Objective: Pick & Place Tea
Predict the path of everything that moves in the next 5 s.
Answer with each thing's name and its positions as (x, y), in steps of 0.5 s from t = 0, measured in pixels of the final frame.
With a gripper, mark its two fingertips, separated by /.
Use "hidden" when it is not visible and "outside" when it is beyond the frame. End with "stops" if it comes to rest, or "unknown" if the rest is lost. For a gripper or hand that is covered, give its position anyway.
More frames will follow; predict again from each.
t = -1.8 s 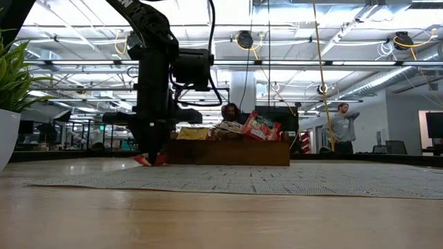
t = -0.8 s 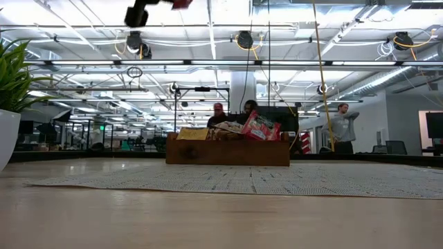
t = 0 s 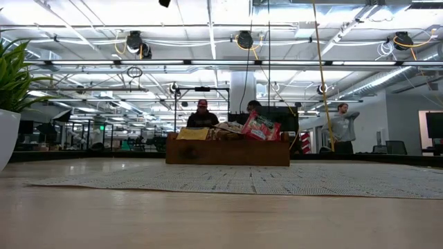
red tea packet: hidden hidden hidden hidden hidden hidden (257, 12) (258, 36) (259, 74) (260, 99) (261, 113)
robot's right gripper: outside outside outside outside outside outside outside (258, 29)/(258, 29) (260, 66)/(260, 66) (263, 96)/(263, 96) (264, 111)/(264, 111)

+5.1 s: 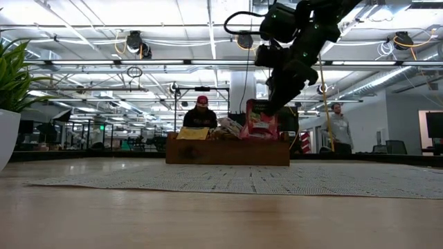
red tea packet: (262, 116) (262, 127) (263, 122) (265, 123) stops
robot's left gripper: outside outside outside outside outside outside outside outside outside outside (113, 0)/outside
robot's right gripper: (263, 110)/(263, 110) (265, 125)/(265, 125) (265, 118)/(265, 118) (269, 117)/(268, 116) (269, 117)/(267, 115) (271, 105)/(269, 104) (275, 86)/(274, 85) outside/(278, 3) outside outside outside

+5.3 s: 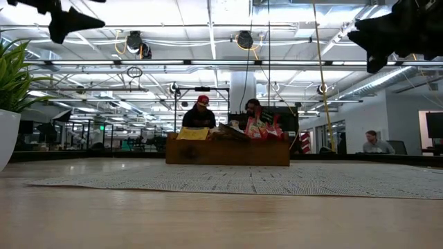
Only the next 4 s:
robot's left gripper: (110, 21)/outside (107, 48)/(108, 27) (105, 74)/(106, 54) (108, 83)/(111, 66) (108, 87)/(113, 70) stops
robot's right gripper: (354, 11)/(348, 20) (345, 42)/(341, 48) (343, 55)/(340, 61) (342, 62)/(340, 67) (341, 73)/(339, 79) stops

